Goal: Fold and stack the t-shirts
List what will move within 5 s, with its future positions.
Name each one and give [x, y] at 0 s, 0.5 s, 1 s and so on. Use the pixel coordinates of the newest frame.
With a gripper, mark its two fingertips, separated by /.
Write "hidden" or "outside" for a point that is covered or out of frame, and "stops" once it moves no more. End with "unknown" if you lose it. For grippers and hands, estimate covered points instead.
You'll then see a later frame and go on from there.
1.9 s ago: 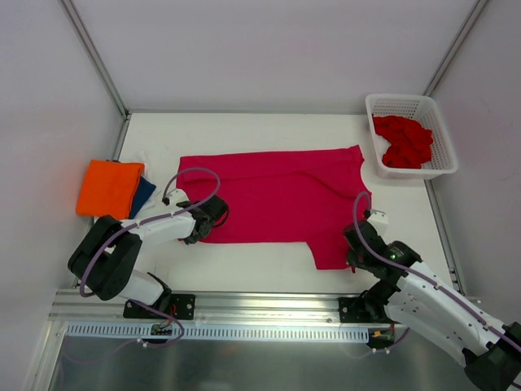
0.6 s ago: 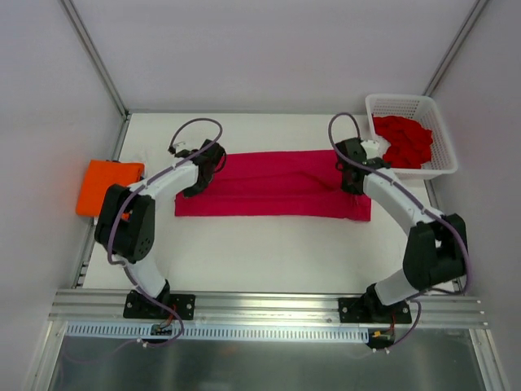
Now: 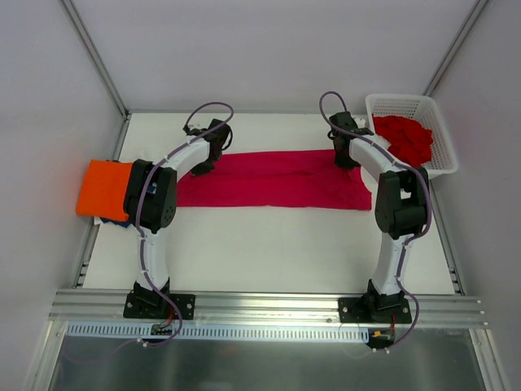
robot's left gripper: [192, 175]/[192, 175] [176, 167]/[201, 163] [196, 159]/[198, 159] [208, 183]/[208, 183] [193, 178]/[194, 177] [183, 162]/[183, 162] [184, 168]/[184, 168] stops
robot's right gripper: [350, 168]/[350, 168] [343, 153]/[364, 156] [356, 155]/[356, 155] [341, 181]/[341, 181] [339, 189]/[339, 189] [336, 187]/[336, 187] [330, 184]/[334, 184] [326, 186]/[336, 186] [328, 186]/[329, 186] [328, 178]/[328, 178] [318, 155]/[334, 156]

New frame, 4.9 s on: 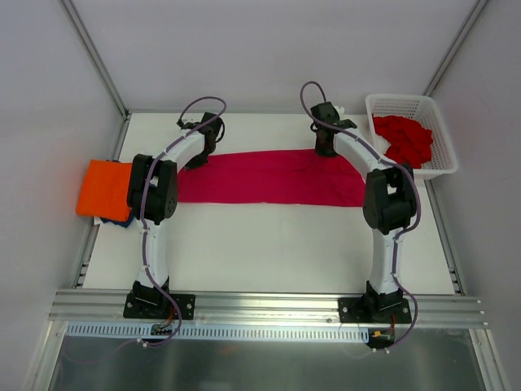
crimson t-shirt: [274, 177] [274, 177] [274, 177] [274, 177] [270, 177] [268, 184] [272, 193] [279, 202] [286, 211] stops
robot's left gripper: [186, 169]/[186, 169] [186, 171]/[187, 171] [186, 173]/[187, 173] [187, 182]/[188, 181] [185, 188]/[186, 188] [196, 217]/[196, 217] [209, 243]/[210, 243] [239, 266]/[239, 266] [271, 283]/[272, 283] [283, 273]/[284, 273] [249, 228]/[249, 228]
robot's right gripper: [326, 155]/[330, 156] [316, 157]/[335, 158] [342, 153]/[342, 153] [332, 185]/[332, 185] [331, 178]/[331, 178] [329, 169]/[329, 169] [328, 162]/[328, 162] [322, 156]/[322, 156] [307, 147]/[307, 147] [302, 155]/[302, 155] [337, 118]/[337, 118]

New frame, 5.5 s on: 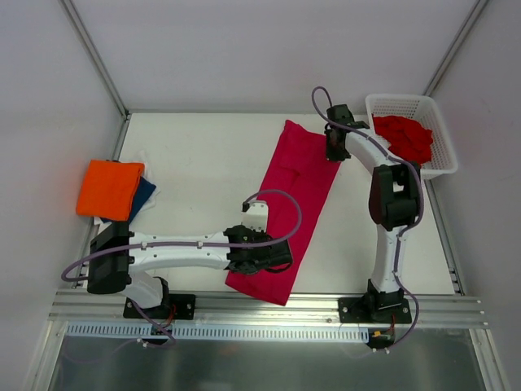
robot's left gripper: [249, 245]/[250, 245] [262, 253]/[263, 254] [263, 259]/[264, 259] [282, 262]/[283, 262] [291, 263]/[291, 263] [249, 191]/[281, 193] [228, 234]/[258, 235] [245, 276]/[273, 279] [257, 290]/[279, 289] [272, 297]/[293, 296] [272, 301]/[295, 302]
robot's right gripper: [334, 161]/[334, 161] [332, 161]/[332, 161] [326, 159]/[326, 159] [312, 153]/[312, 153] [299, 151]/[299, 151] [302, 120]/[317, 120] [330, 204]/[347, 205] [333, 250]/[350, 254] [329, 278]/[346, 280] [322, 278]/[340, 279] [321, 281]/[339, 283]

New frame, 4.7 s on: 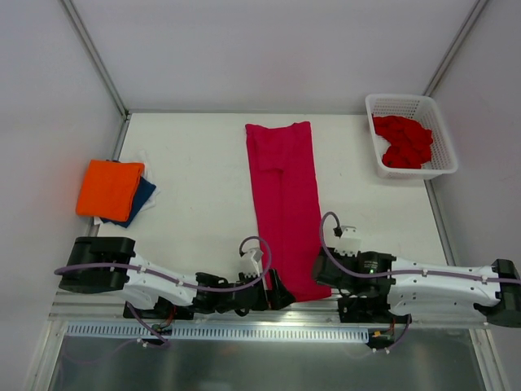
crimson t-shirt: [288, 212] [288, 212] [288, 212] [288, 212] [287, 210] [285, 201] [284, 195] [283, 184] [283, 170] [283, 165] [282, 164]
robot's left gripper: [273, 298]/[295, 298] [271, 301]/[295, 303] [271, 301]/[292, 301] [278, 299]/[279, 299] [271, 296]/[272, 296] [264, 270]/[265, 270] [266, 257]/[267, 257] [262, 219]/[263, 219] [262, 189]/[263, 189] [262, 174]/[262, 174] [248, 161]/[271, 158]
robot's right gripper: [319, 274]/[337, 275] [318, 284]/[336, 286] [311, 288]/[329, 289] [320, 290]/[321, 291] [317, 287]/[318, 287] [315, 271]/[315, 271] [311, 259]/[311, 259] [308, 218]/[308, 218] [303, 182]/[303, 182] [305, 168]/[305, 168] [303, 146]/[319, 145]

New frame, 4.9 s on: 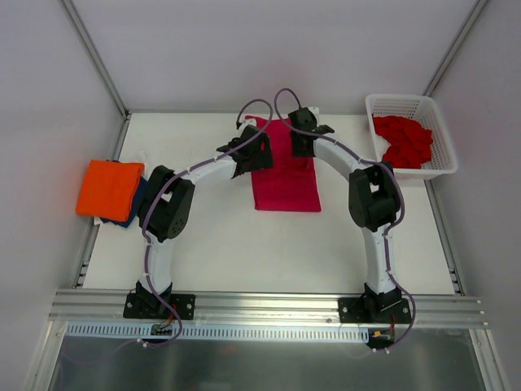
robot's left gripper: [247, 166]/[269, 163] [259, 150]/[263, 149] [269, 163]/[270, 163] [273, 174]/[274, 174] [267, 164]/[267, 163] [262, 163]/[262, 163] [263, 168]/[264, 168] [269, 175]/[270, 174] [261, 174]/[262, 174] stops
robot's right gripper: [302, 153]/[318, 152] [319, 138]/[321, 138] [308, 170]/[308, 170] [299, 174]/[299, 174] [295, 159]/[295, 159] [304, 155]/[304, 155] [301, 151]/[301, 151] [287, 177]/[287, 177] [272, 186]/[272, 186] [262, 210]/[262, 210] [258, 240]/[258, 240]

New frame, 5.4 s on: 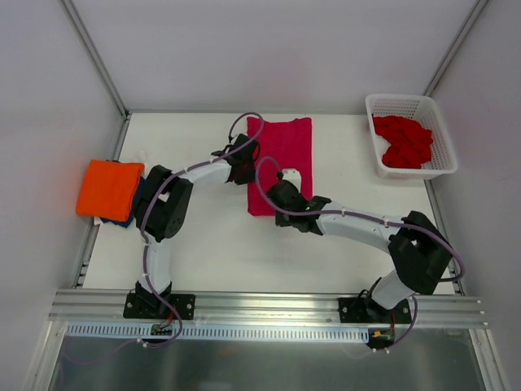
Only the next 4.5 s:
robot's left gripper: [252, 180]/[253, 180] [233, 191]/[248, 188] [238, 208]/[249, 205] [241, 210]/[249, 207] [247, 214]/[253, 210] [248, 214]/[254, 210] [249, 211]/[255, 207] [251, 208]/[257, 205] [248, 208]/[253, 206] [247, 208]/[253, 206]
robot's right gripper: [280, 216]/[281, 216] [299, 210]/[315, 212] [303, 212]/[319, 214] [303, 212]/[319, 214] [302, 214]/[317, 216] [302, 213]/[317, 216] [301, 212]/[316, 215] [298, 209]/[312, 212] [292, 205]/[305, 208] [292, 204]/[304, 207]

